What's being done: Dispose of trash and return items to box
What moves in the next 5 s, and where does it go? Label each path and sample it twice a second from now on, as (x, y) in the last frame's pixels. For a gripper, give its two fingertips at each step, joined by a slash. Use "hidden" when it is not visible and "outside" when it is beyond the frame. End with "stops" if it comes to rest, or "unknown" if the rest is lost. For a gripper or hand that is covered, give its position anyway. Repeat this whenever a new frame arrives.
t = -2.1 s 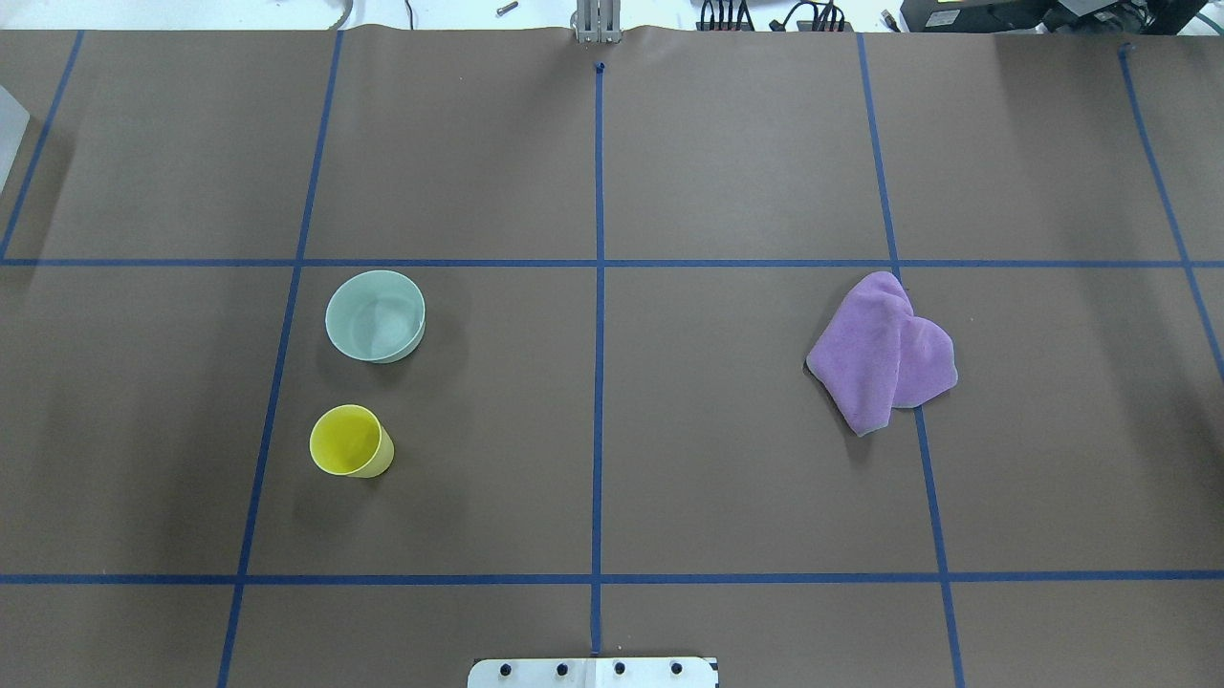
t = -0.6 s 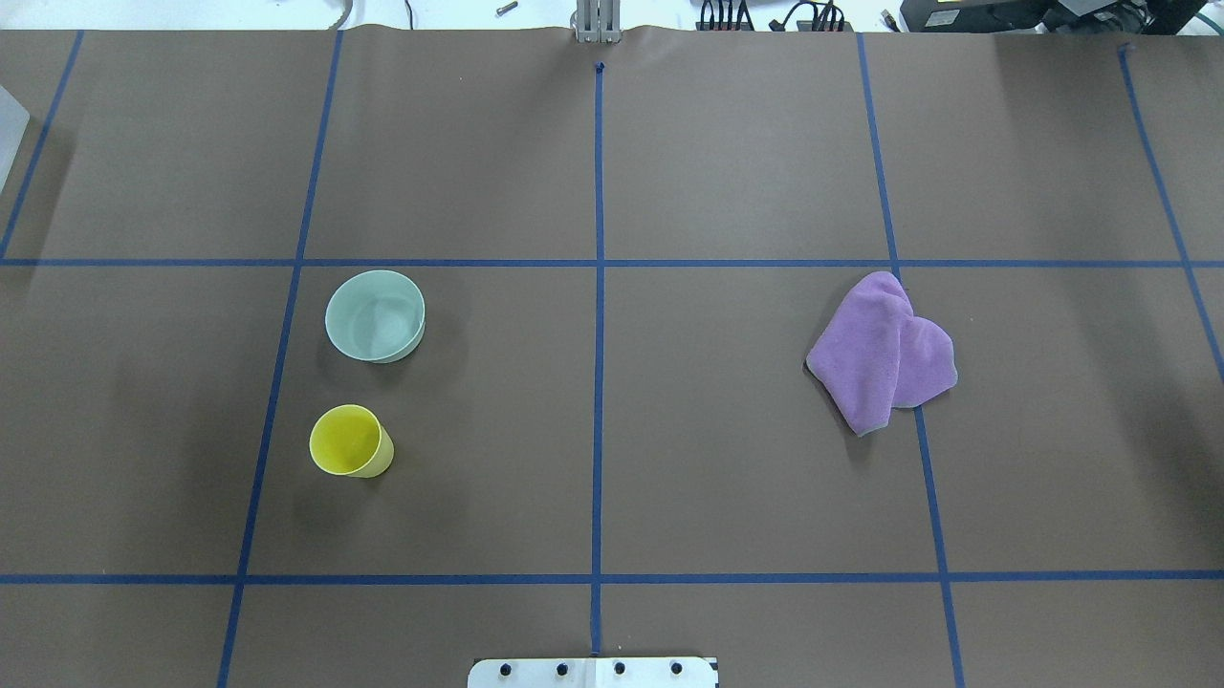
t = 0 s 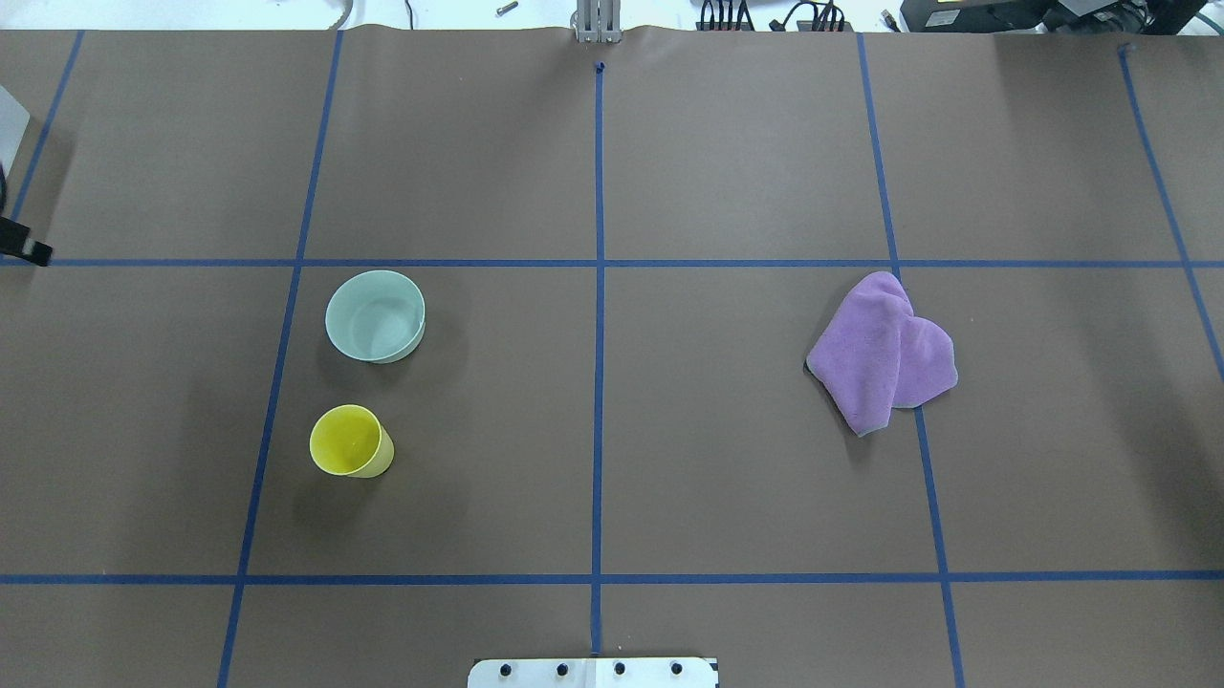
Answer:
yellow cup: (352, 441) (352, 441) (352, 441) (352, 441) (352, 441) (356, 438) (252, 368) (106, 251) (6, 164) hidden hidden
robot's left gripper: outside/(40, 255) (140, 342)/(213, 344) (236, 403)/(312, 406) (275, 409)/(347, 412) (293, 421)/(344, 424) (312, 428)/(330, 429) (252, 385)/(254, 385) (60, 229)/(61, 230) outside outside outside

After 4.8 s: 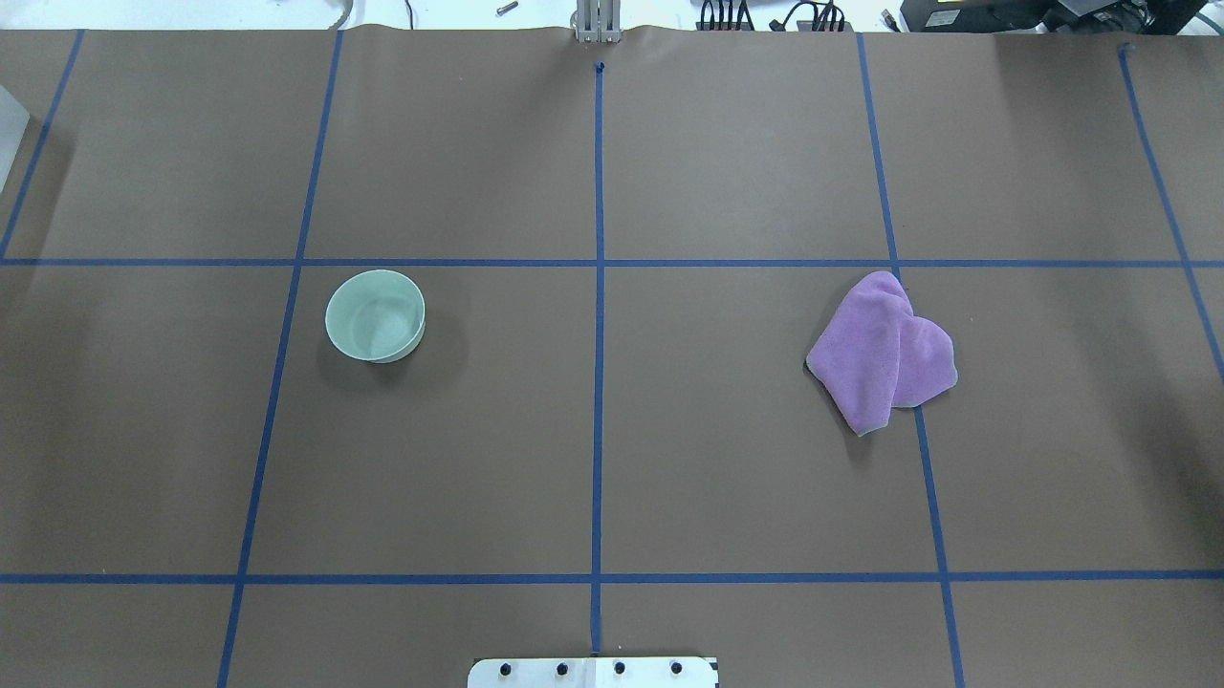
pale green bowl: (375, 315) (375, 315) (375, 315) (375, 315) (375, 315) (375, 315) (375, 315) (364, 309) (322, 284) (293, 268) hidden
robot's left gripper: outside outside outside outside outside (44, 160)/(114, 152) (233, 264)/(291, 261) (304, 317)/(352, 318) (331, 327)/(333, 327) (176, 241)/(178, 241) outside

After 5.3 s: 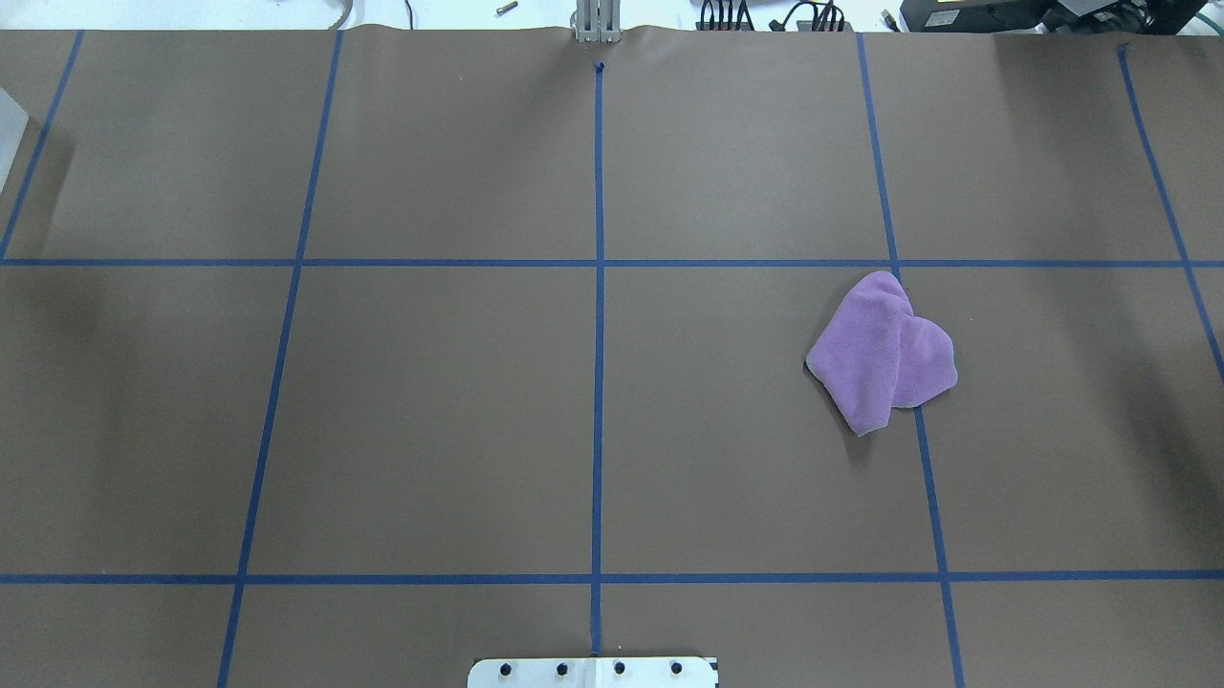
purple cloth: (880, 354) (880, 354) (880, 354) (880, 354) (880, 354) (880, 354) (880, 354) (880, 354) (880, 354) (880, 353) (931, 339)
robot's left gripper: outside outside outside outside outside outside outside/(11, 78) (81, 219)/(145, 190) (65, 249)/(133, 220) (58, 256)/(125, 227) (56, 257)/(124, 229)
robot's right gripper: outside outside outside outside outside outside (1156, 265)/outside (993, 295)/(1068, 291) (863, 315)/(935, 320) (863, 329)/(914, 333) (935, 310)/(937, 311)

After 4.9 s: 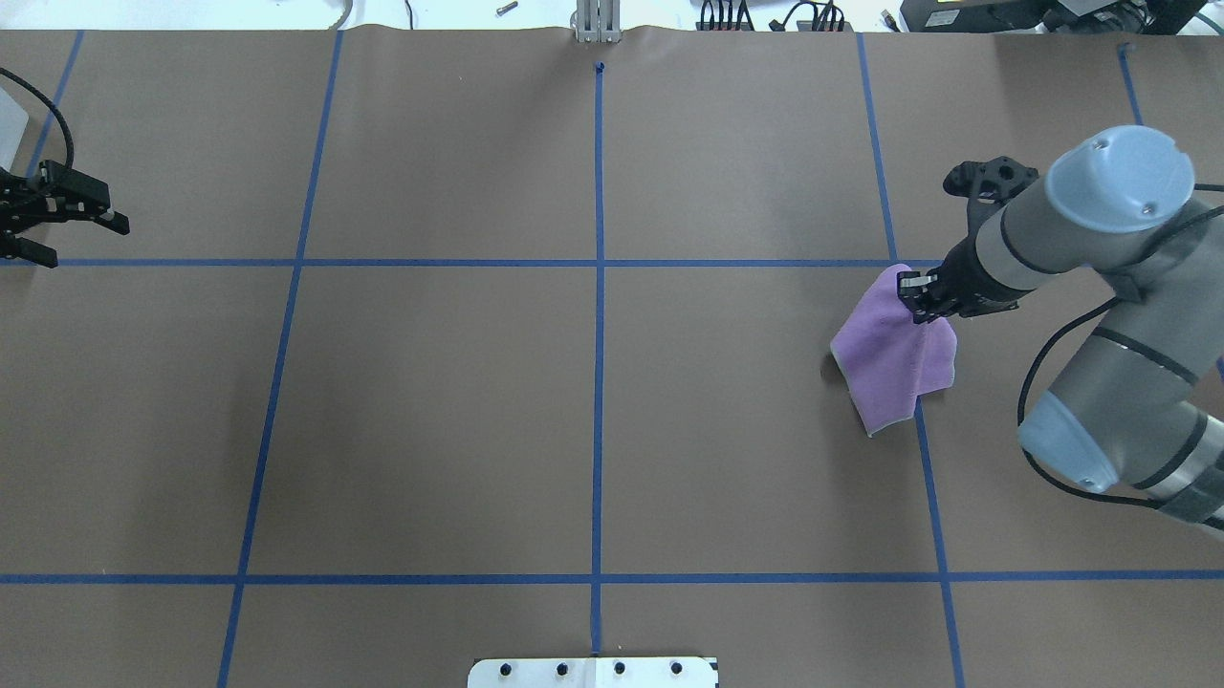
purple cloth: (893, 350) (1099, 292) hidden hidden hidden hidden hidden hidden hidden hidden hidden
robot's left gripper: (56, 257)/(124, 228) (55, 256)/(123, 228) (56, 257)/(124, 229) (58, 257)/(126, 230) (60, 255)/(128, 229) (11, 271)/(80, 272) outside outside outside outside outside
robot's right gripper: (913, 319)/(919, 320) (1125, 267)/(1127, 267) outside outside outside outside outside outside outside outside outside

